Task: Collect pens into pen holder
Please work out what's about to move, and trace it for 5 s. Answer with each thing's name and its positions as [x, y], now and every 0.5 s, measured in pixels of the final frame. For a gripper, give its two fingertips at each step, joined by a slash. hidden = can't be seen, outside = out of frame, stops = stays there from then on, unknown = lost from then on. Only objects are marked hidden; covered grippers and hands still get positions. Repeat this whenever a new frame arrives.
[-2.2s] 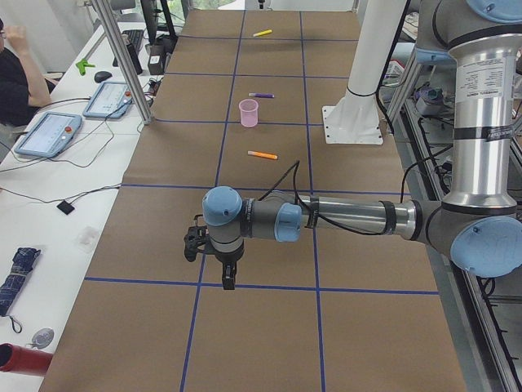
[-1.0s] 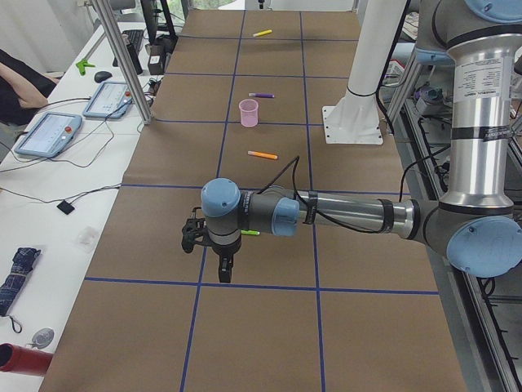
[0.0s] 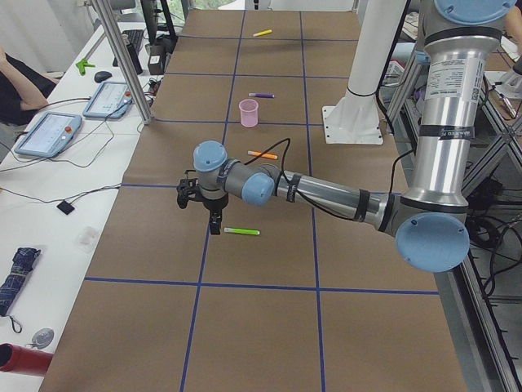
green pen: [242, 231] [242, 231] [242, 231] [242, 231] [242, 231] [242, 231] [242, 231] [242, 231] [239, 221] [235, 210] [229, 193]
robot's left gripper: [215, 235]/[219, 211] [227, 231]/[228, 210] [231, 239]/[232, 219] [234, 239]/[236, 221] [233, 239]/[234, 224] [233, 238]/[234, 226] [234, 237]/[235, 227] [235, 236]/[236, 228] [236, 233]/[236, 229] [234, 222]/[234, 219] [219, 193]/[219, 189]

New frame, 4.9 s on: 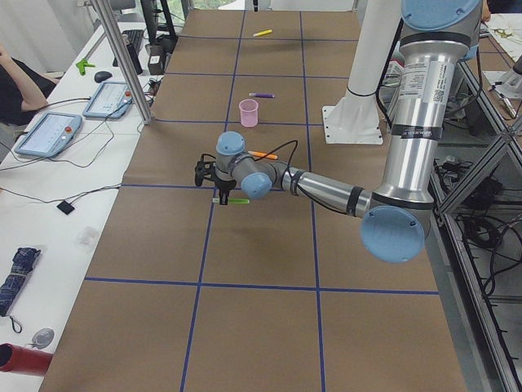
green pen: [232, 201] [221, 165] [211, 131] [208, 118] [209, 115] [212, 113] [213, 112] [213, 112] [213, 113] [215, 111] [217, 108]
yellow pen: [263, 33] [263, 33] [263, 33] [263, 33] [263, 33] [263, 33] [263, 33] [263, 33] [263, 33] [259, 30] [254, 25]
robot's left gripper: [222, 201]/[223, 198] [210, 161]/[210, 157] [203, 138]/[203, 134] [200, 121]/[200, 118] [200, 118]/[200, 114] [204, 115]/[204, 112] [205, 115]/[205, 112] [205, 115]/[205, 112] [205, 116]/[205, 113] [205, 115]/[205, 112] [208, 111]/[208, 108]
robot's right gripper: [256, 13]/[256, 7] [254, 23]/[253, 17] [257, 32]/[253, 25] [258, 34]/[253, 28] [257, 36]/[254, 31] [258, 36]/[255, 32] [258, 37]/[255, 33] [258, 37]/[256, 35] [258, 37]/[257, 36] [257, 37]/[256, 36] [249, 30]/[248, 29]

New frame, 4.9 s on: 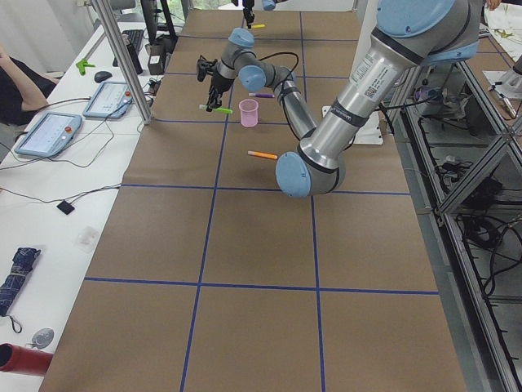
green pen: [216, 109] [218, 101] [228, 93] [232, 94] [236, 98] [239, 100] [241, 100] hidden hidden hidden hidden
yellow pen: [255, 26] [250, 21] [249, 19] [249, 19] [248, 19] [248, 19] [248, 19] [248, 19] [245, 18] [243, 18] [240, 19]
robot's left gripper: [207, 112]/[207, 110] [212, 102]/[212, 99] [222, 92]/[222, 89] [225, 97]/[225, 95] [229, 100]/[229, 97] [233, 100]/[233, 98] [236, 101]/[236, 99] [237, 101]/[237, 99] [240, 105]/[239, 93] [236, 93]/[237, 81] [232, 103]/[235, 92]
robot's right gripper: [251, 32]/[250, 31] [243, 24]/[243, 23] [242, 22]/[241, 21] [241, 22]/[241, 21] [241, 22]/[240, 21] [241, 22]/[240, 21] [241, 22]/[240, 21] [241, 22]/[241, 21] [240, 22]/[239, 20] [235, 20]/[235, 19] [232, 18]/[232, 17]

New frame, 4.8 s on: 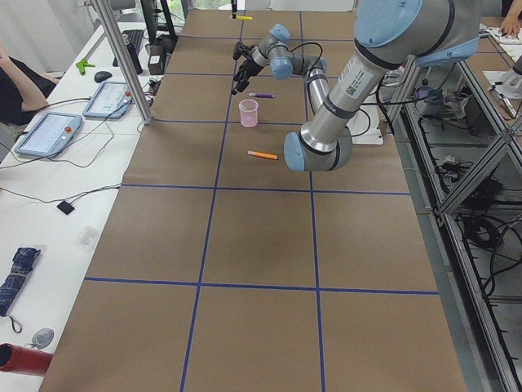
yellow pen: [241, 18] [239, 20] [236, 22] [233, 27] [230, 37] [228, 42] [226, 44] [225, 46] [224, 49] [224, 52] [223, 55]
orange pen: [263, 155] [263, 155] [263, 155] [263, 155] [263, 155] [263, 155] [263, 155] [263, 155] [261, 148] [259, 141] [257, 134]
robot's left gripper: [232, 96]/[234, 84] [232, 112]/[238, 101] [235, 136]/[243, 125] [242, 148]/[249, 136] [243, 155]/[249, 142] [247, 156]/[252, 143] [251, 158]/[255, 146] [252, 159]/[256, 149] [254, 156]/[255, 153] [256, 151]/[257, 148] [251, 137]/[252, 134]
robot's right gripper: [234, 19]/[234, 18] [230, 16]/[230, 15] [229, 19]/[229, 18] [224, 28]/[224, 27] [222, 37]/[222, 36] [219, 40]/[219, 39] [218, 41]/[217, 40] [216, 43]/[216, 42] [217, 45]/[217, 44] stops

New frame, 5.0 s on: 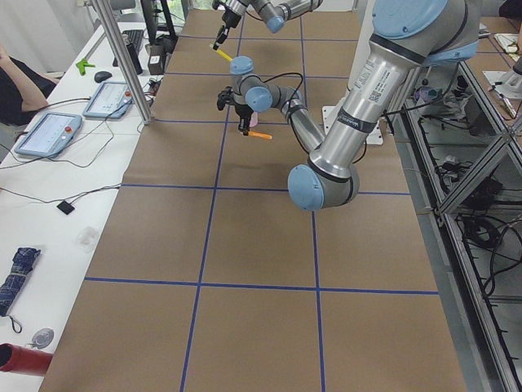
orange pen: [257, 134] [243, 134] [239, 136] [237, 137] [236, 138] [232, 133] [229, 120] [226, 102] [232, 94] [243, 90] [246, 90]
robot's left gripper: [250, 136]/[251, 134] [234, 135]/[235, 132] [227, 136]/[228, 133] [225, 138]/[226, 135] [224, 138]/[225, 136] [222, 135]/[223, 133] [215, 120]/[216, 117] [210, 97]/[212, 94] [221, 85]/[222, 83] [233, 82]/[235, 79] [237, 84]/[239, 81]
robot's right gripper: [215, 48]/[214, 47] [217, 63]/[216, 61] [225, 75]/[225, 73] [229, 82]/[229, 81] [235, 91]/[235, 89] [238, 93]/[236, 87] [240, 90]/[235, 81] [235, 77]/[230, 70] [237, 79]/[233, 73] [238, 83]/[234, 76] [243, 87]/[240, 80]

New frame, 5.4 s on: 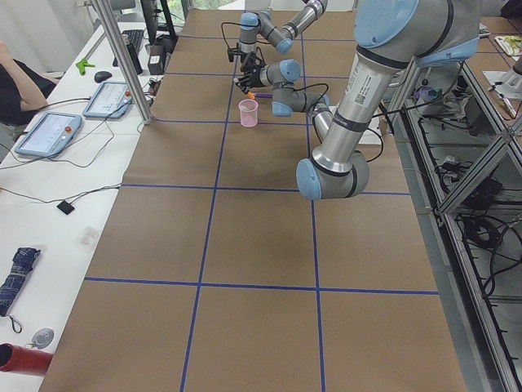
orange pen: [246, 91] [244, 95] [242, 98] [247, 98] [248, 101] [248, 105] stops
robot's left gripper: [237, 85]/[238, 82] [235, 87]/[237, 84] [233, 92]/[234, 89] [239, 93]/[240, 90] [242, 93]/[243, 89] [240, 95]/[247, 80] [235, 94]/[242, 78] [226, 98]/[233, 81] [224, 100]/[231, 84] stops
robot's right gripper: [249, 89]/[247, 80] [251, 89]/[250, 80] [252, 90]/[251, 81] [253, 91]/[252, 82] [254, 92]/[253, 83] [254, 92]/[254, 84] [253, 95]/[254, 87] [254, 96]/[255, 90] [255, 98]/[256, 92] stops

